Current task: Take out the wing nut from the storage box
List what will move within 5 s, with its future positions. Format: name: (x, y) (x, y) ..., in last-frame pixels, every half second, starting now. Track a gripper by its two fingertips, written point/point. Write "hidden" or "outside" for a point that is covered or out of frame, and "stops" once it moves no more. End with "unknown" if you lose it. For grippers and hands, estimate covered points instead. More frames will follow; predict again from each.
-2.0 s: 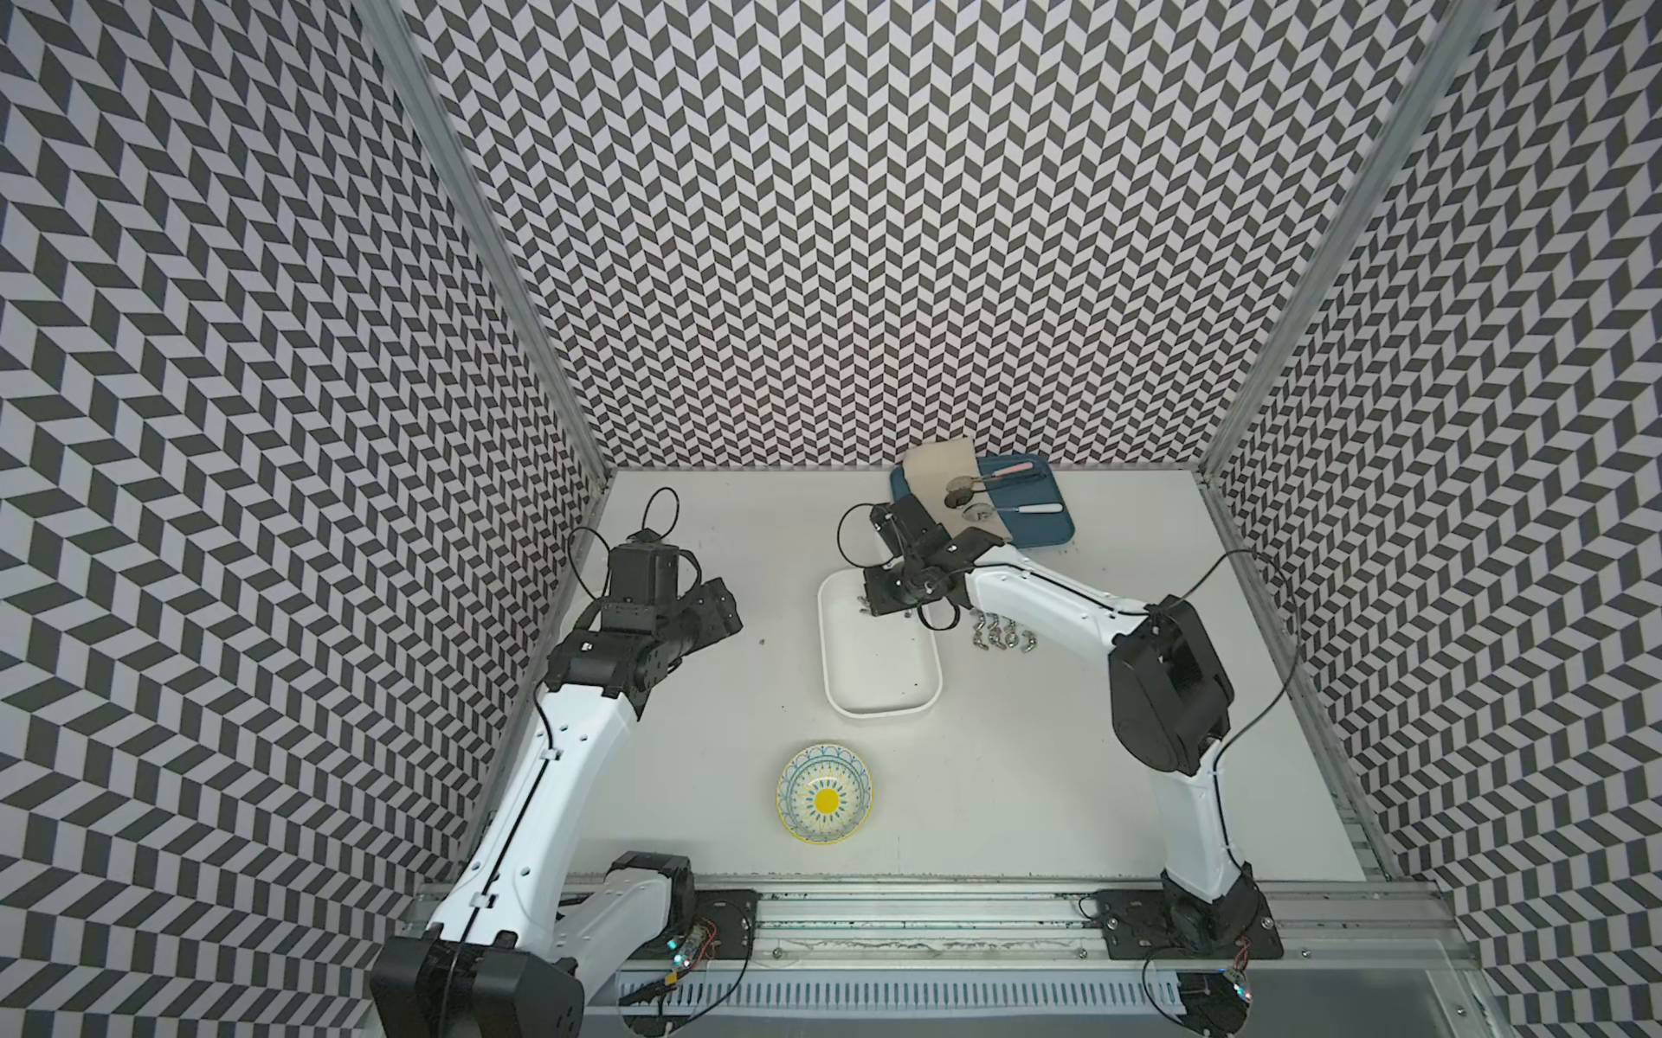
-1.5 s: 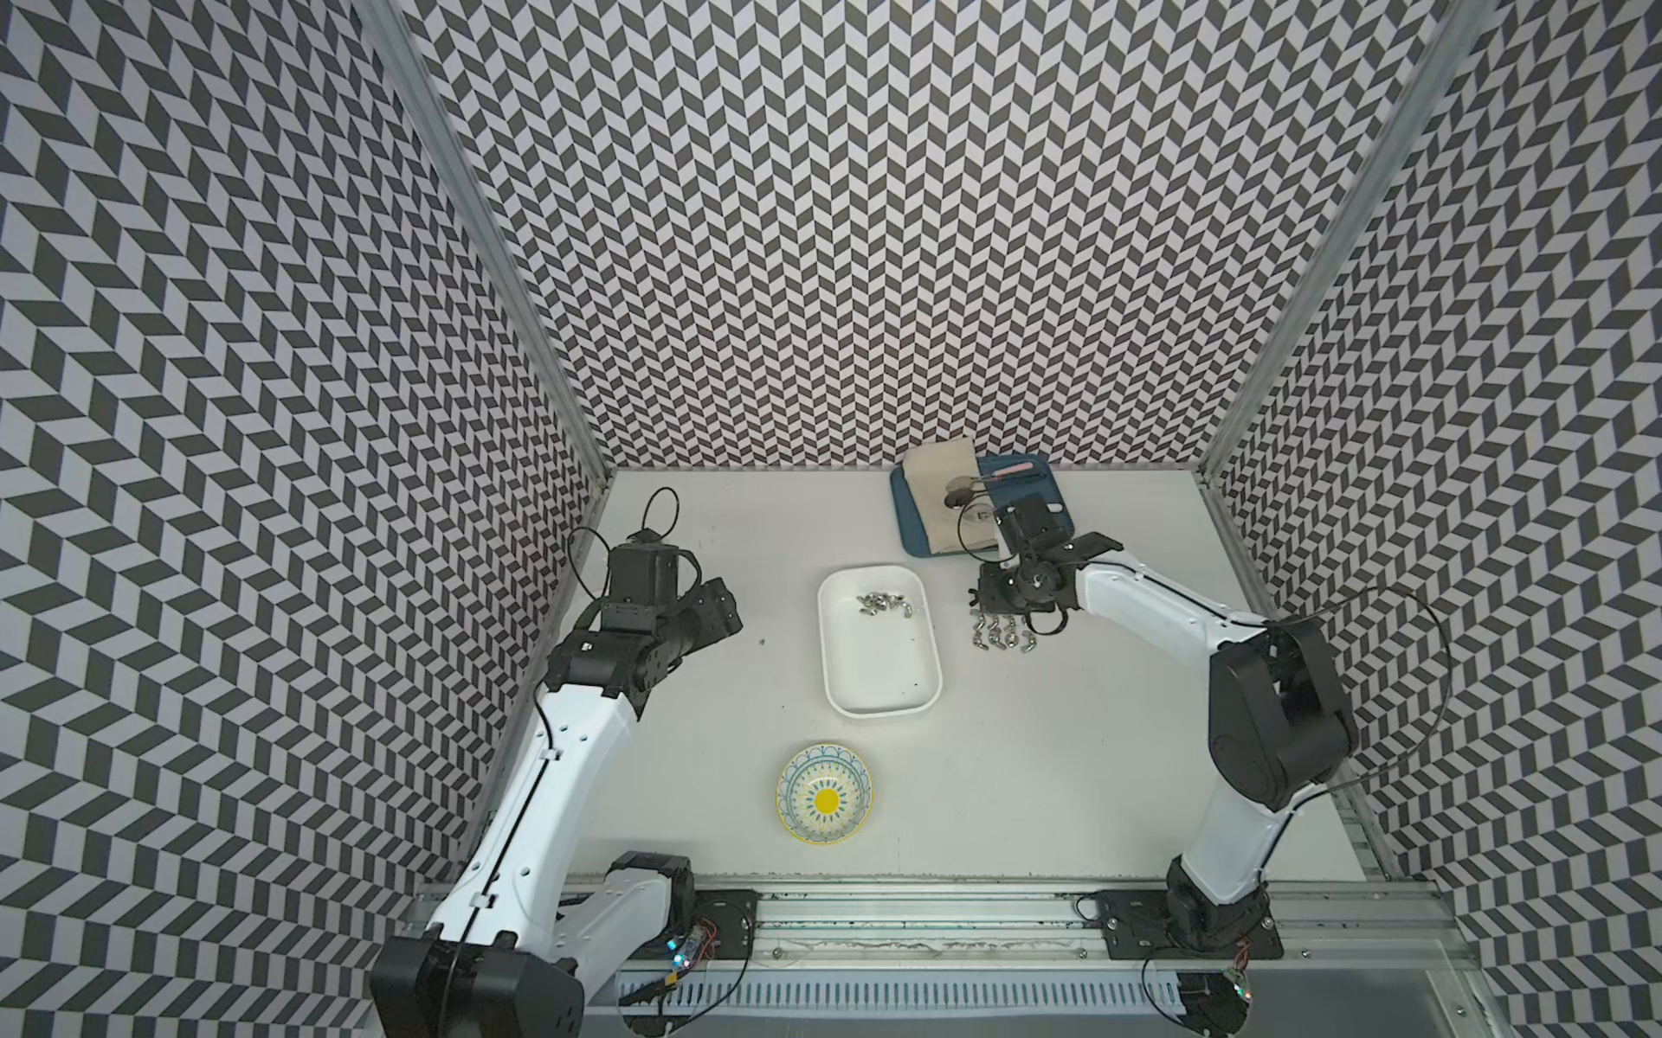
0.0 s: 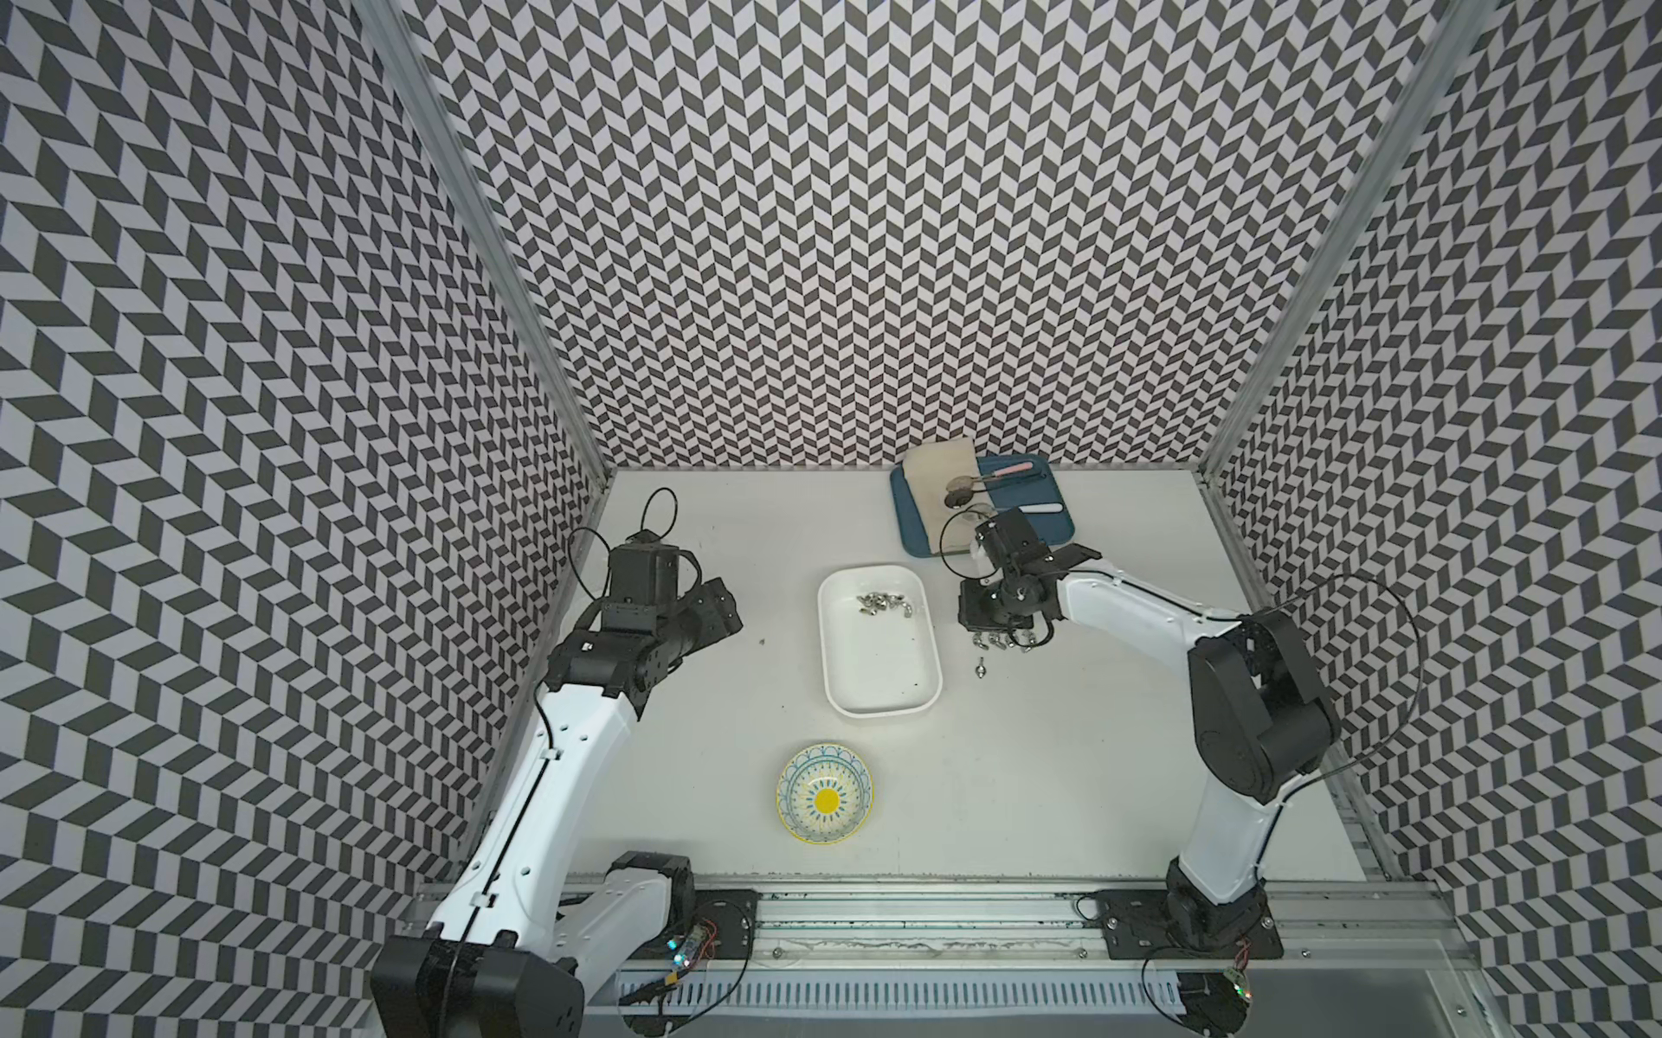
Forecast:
robot's right gripper: (957, 620)/(971, 620) (878, 587)/(892, 586) (860, 610)/(877, 612) (866, 616)/(883, 621) (868, 607)/(884, 613) (870, 605)/(879, 609) (873, 610)/(876, 611) (879, 615)/(881, 616) (906, 592)/(908, 592) (988, 634)/(990, 634) (1002, 659)/(1004, 659)

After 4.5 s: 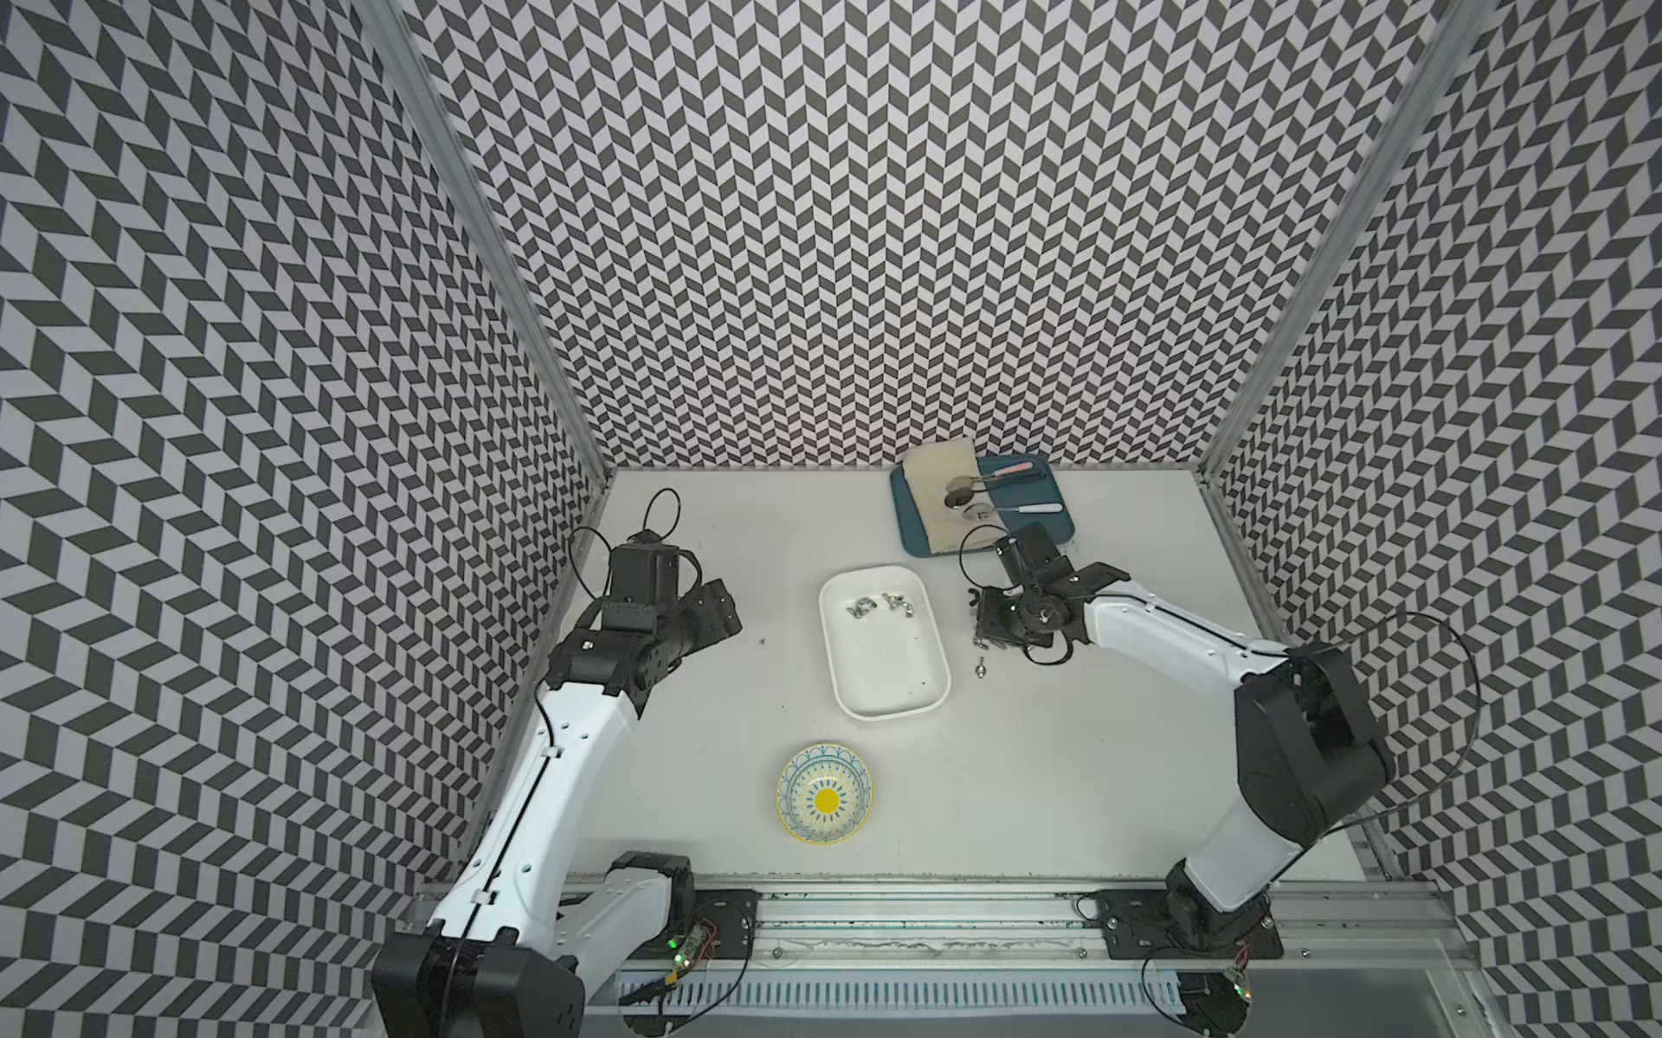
robot's right gripper: (985, 627)/(987, 627) (1002, 657)/(1004, 658) (1000, 665)/(1004, 666) (983, 637)/(999, 639) (889, 589)/(905, 590) (859, 612)/(876, 615) (860, 615)/(877, 619) (864, 608)/(874, 612) (866, 610)/(870, 611) (874, 618)/(877, 619) (865, 648)/(877, 647)

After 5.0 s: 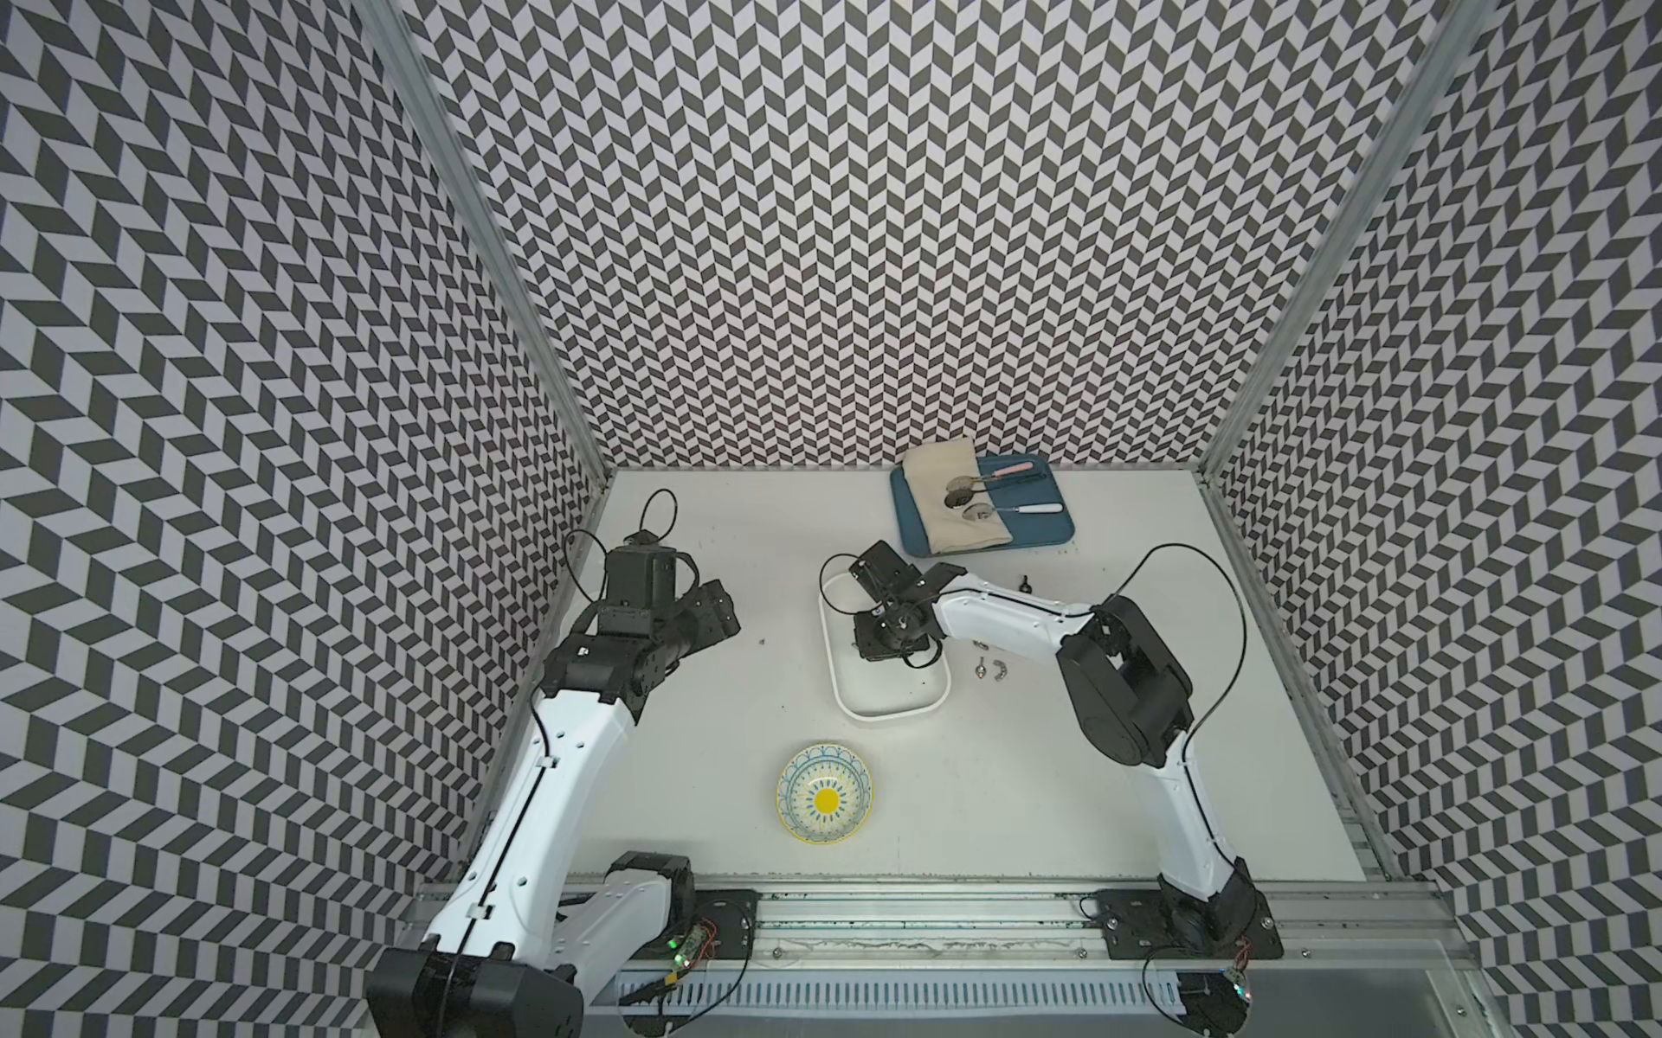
robot's right gripper: (865, 649)/(877, 648) (845, 611)/(864, 610) (853, 636)/(873, 633) (852, 635)/(861, 634) (853, 630)/(860, 629) (850, 600)/(857, 600) (841, 622)/(851, 620) (839, 643)/(852, 638) (838, 634)/(856, 629) stops

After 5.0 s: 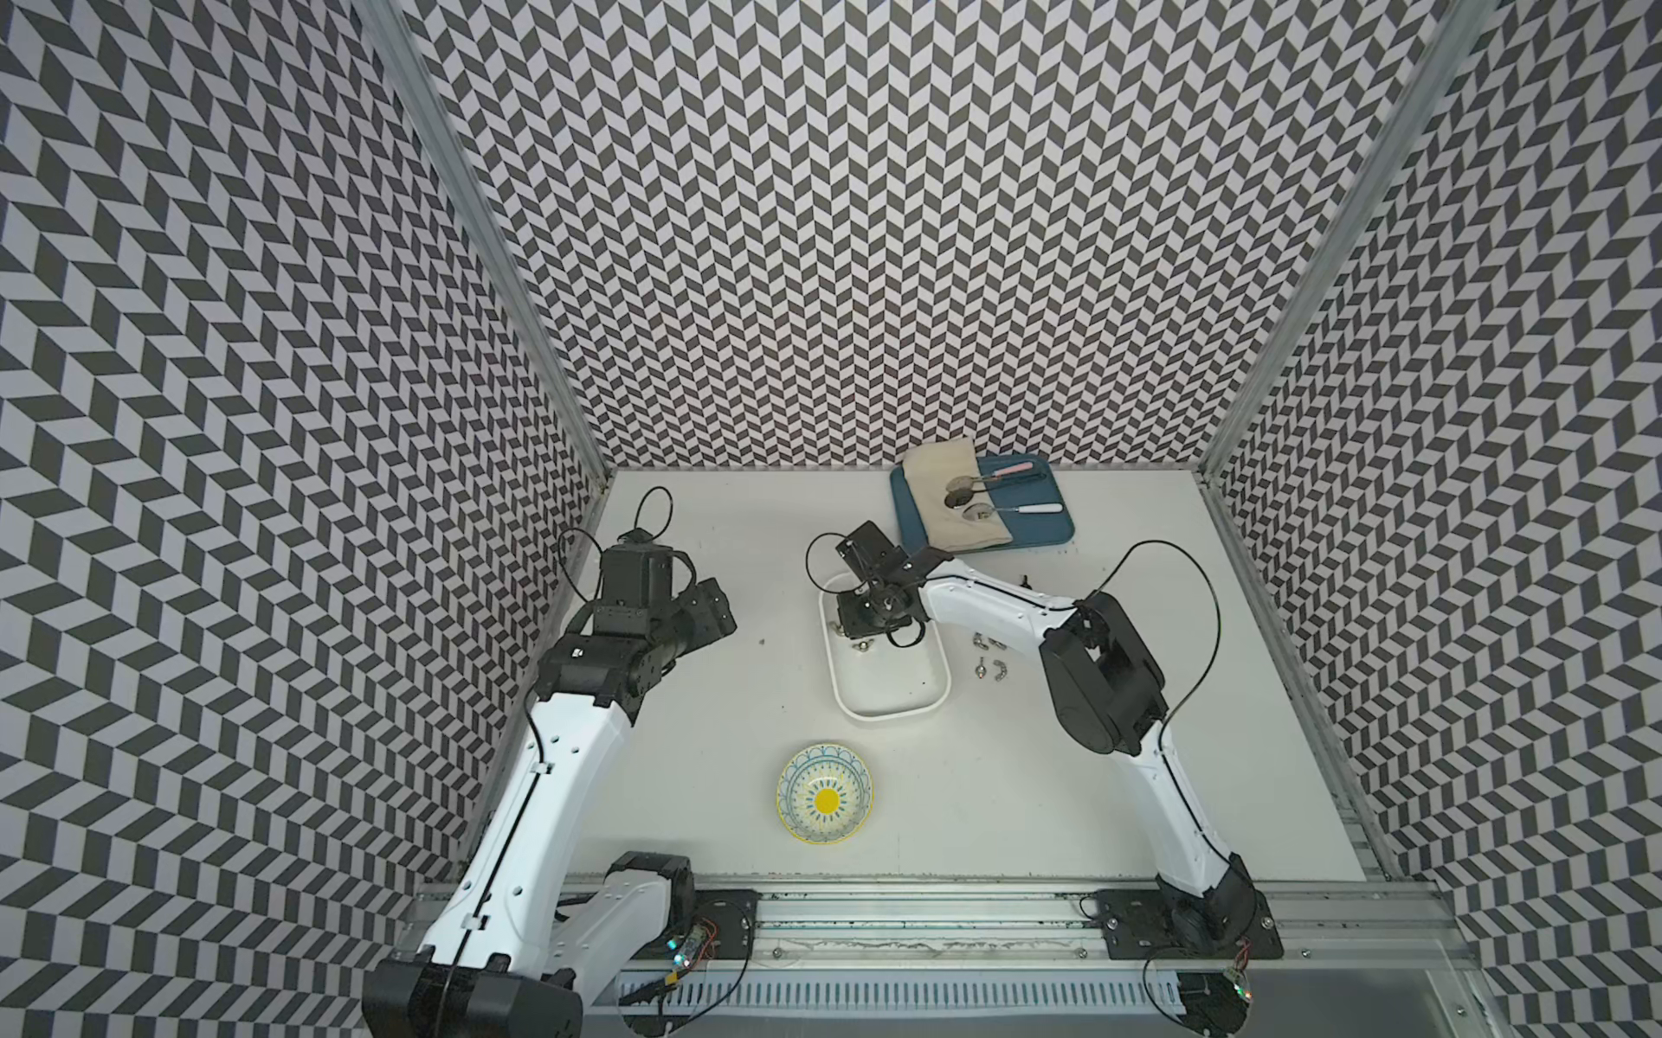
metal wing nut: (841, 631) hidden hidden hidden hidden hidden hidden (1013, 662) stops
robot's right gripper: (844, 625)/(861, 622) (842, 629)/(853, 626) (845, 627)/(848, 627) (858, 590)/(861, 590) (998, 631)/(1001, 631) (1019, 667)/(1022, 668) (1016, 669)/(1018, 670) (1008, 647)/(1019, 648) (927, 591)/(943, 590) (865, 633)/(881, 629) (862, 644)/(878, 640)

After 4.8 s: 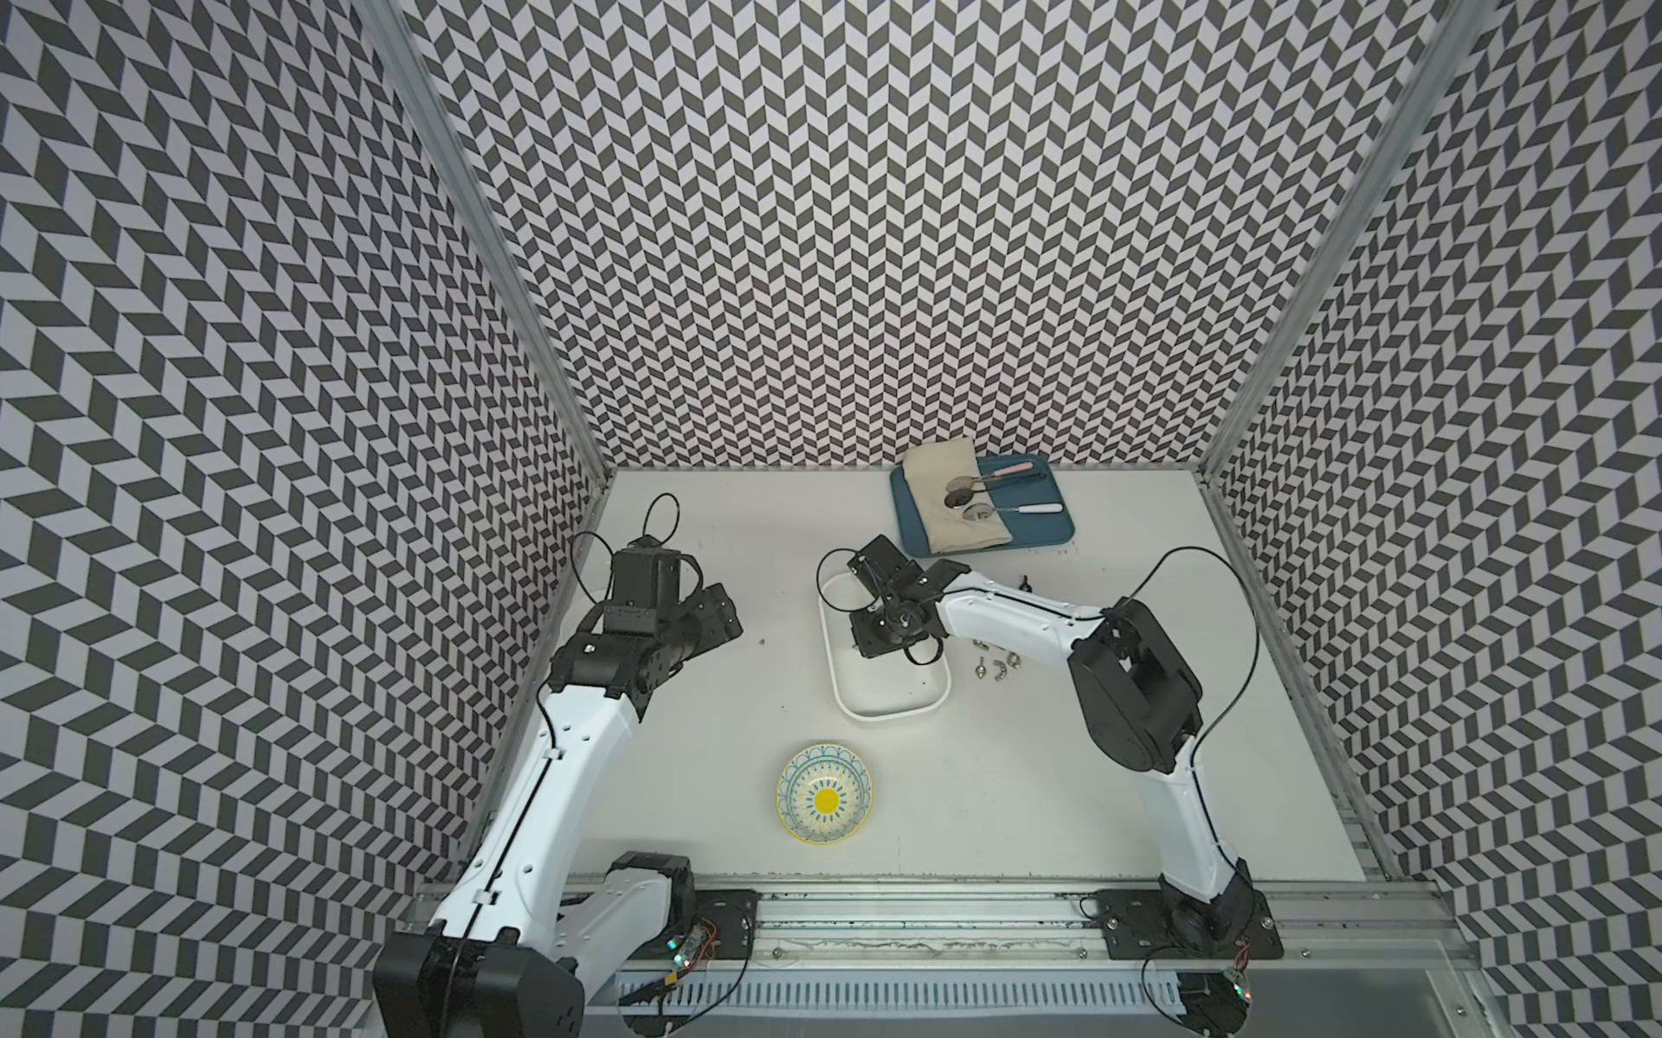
robot's right gripper: (860, 641)/(877, 637) (860, 644)/(875, 640) (864, 643)/(868, 641) (864, 632)/(869, 631) (947, 568)/(951, 568) (1036, 650)/(1041, 651) (1037, 658)/(1041, 658) (1032, 662)/(1041, 663) (1021, 625)/(1039, 628) (890, 572)/(906, 570) (884, 607)/(900, 601)

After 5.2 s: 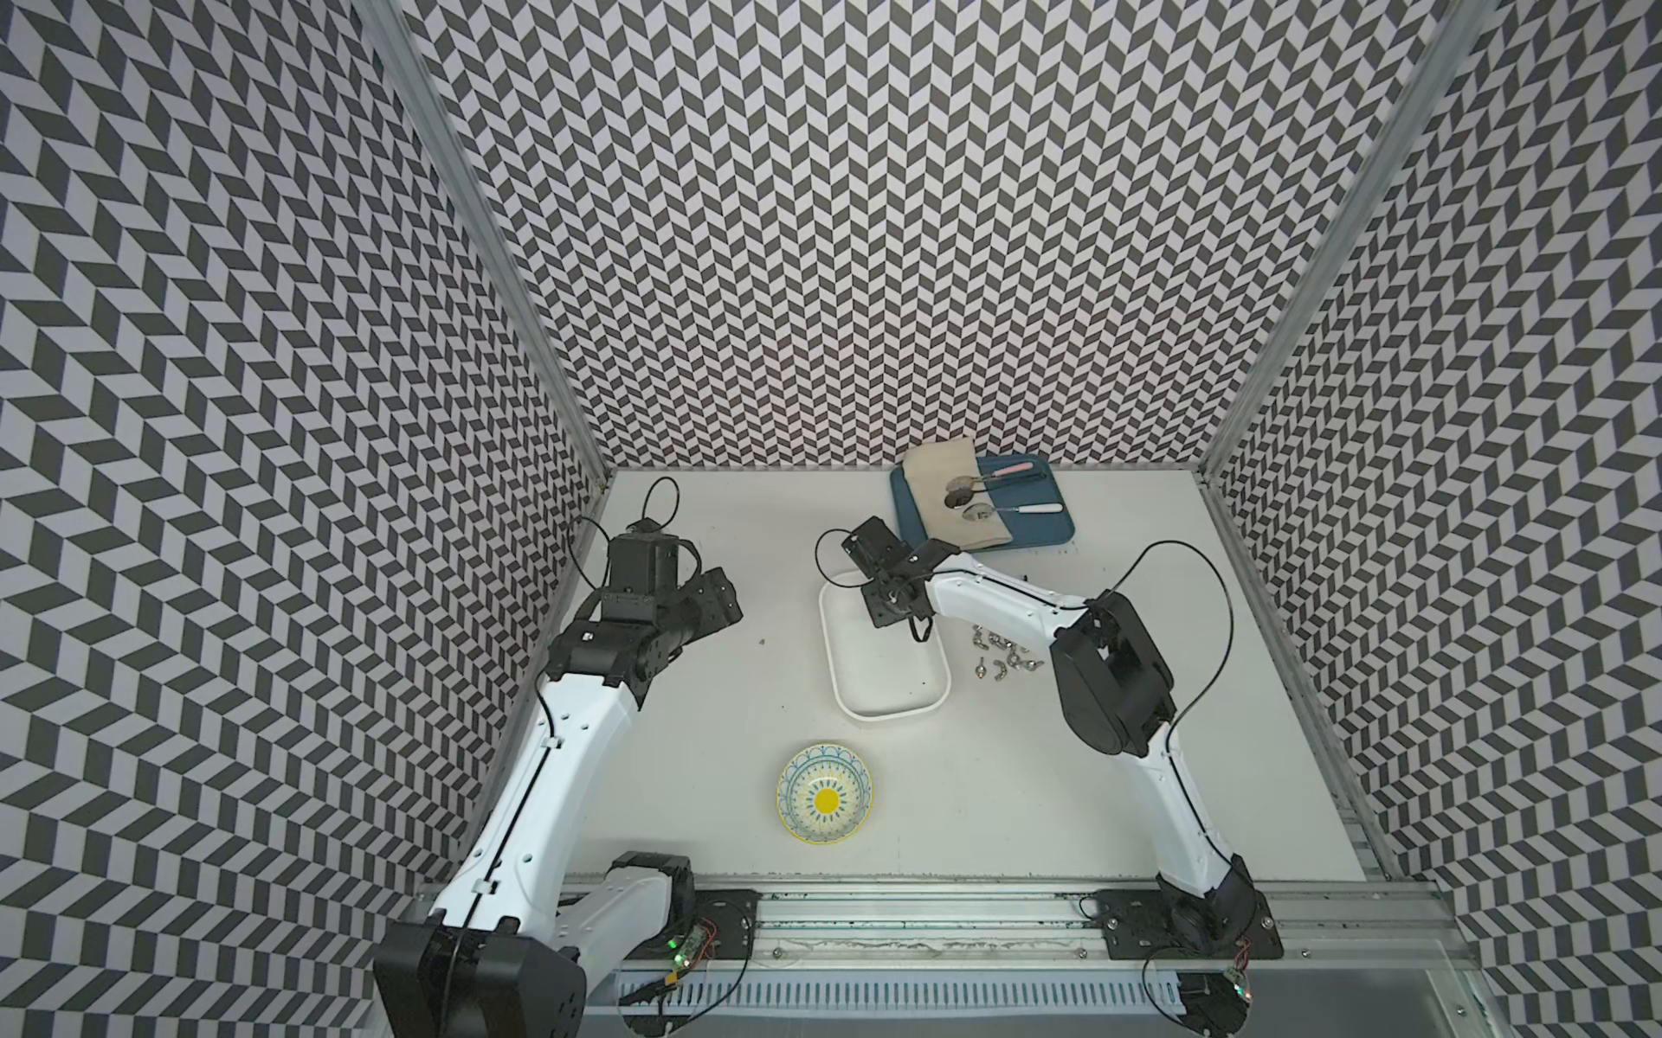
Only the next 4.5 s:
robot's right gripper: (887, 603)/(904, 596) (887, 610)/(904, 603) (884, 612)/(899, 606) (886, 605)/(891, 603) (881, 607)/(885, 606) (902, 592)/(906, 591) (994, 643)/(998, 642) (1000, 707)/(1004, 707) (984, 701)/(989, 701) (968, 668)/(983, 666)

